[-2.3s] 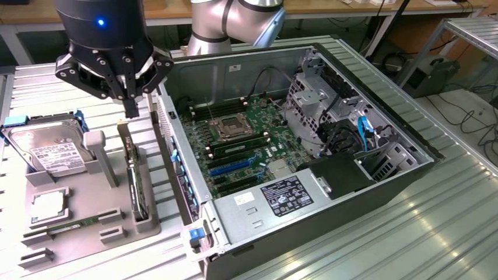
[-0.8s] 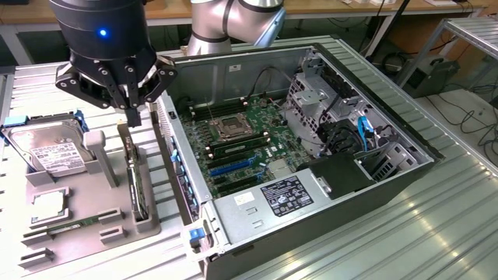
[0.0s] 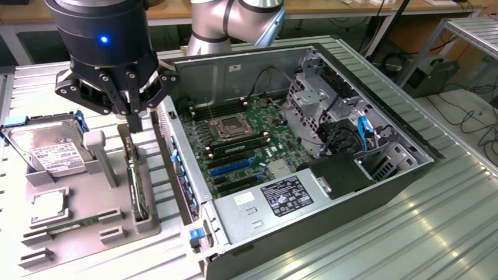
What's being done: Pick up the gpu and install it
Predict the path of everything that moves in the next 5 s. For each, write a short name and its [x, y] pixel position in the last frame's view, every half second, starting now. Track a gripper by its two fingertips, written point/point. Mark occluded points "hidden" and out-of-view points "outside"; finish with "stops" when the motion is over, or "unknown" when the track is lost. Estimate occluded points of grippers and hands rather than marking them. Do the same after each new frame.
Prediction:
black two-finger gripper: [132, 132]/[139, 131] [133, 136]/[140, 135] [133, 138]/[140, 137] [133, 138]/[140, 137] [132, 138]/[141, 137] [129, 139]/[145, 136] [126, 140]/[147, 136] [123, 140]/[148, 136] [120, 141]/[150, 135] stops

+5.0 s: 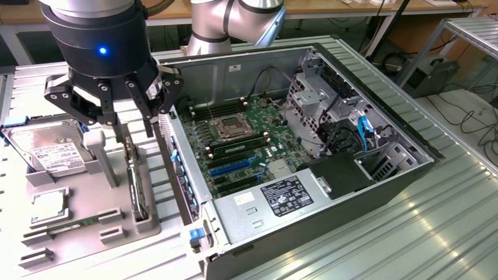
black two-finger gripper: [120, 142]/[150, 137] [120, 143]/[150, 137] [120, 143]/[150, 138] [121, 144]/[150, 138] [121, 145]/[150, 139] [121, 146]/[151, 141] [122, 148]/[151, 142] [122, 149]/[151, 144] [124, 153]/[152, 147] stops

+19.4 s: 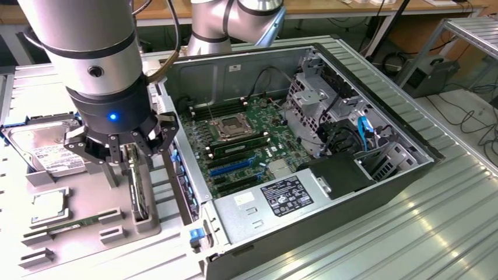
black two-finger gripper: [125, 175]/[150, 169] [125, 175]/[150, 169] [124, 176]/[149, 170] [124, 176]/[149, 170] [123, 177]/[149, 170] [123, 177]/[148, 171] [123, 178]/[148, 172] [123, 179]/[147, 173] [122, 180]/[146, 175] stops

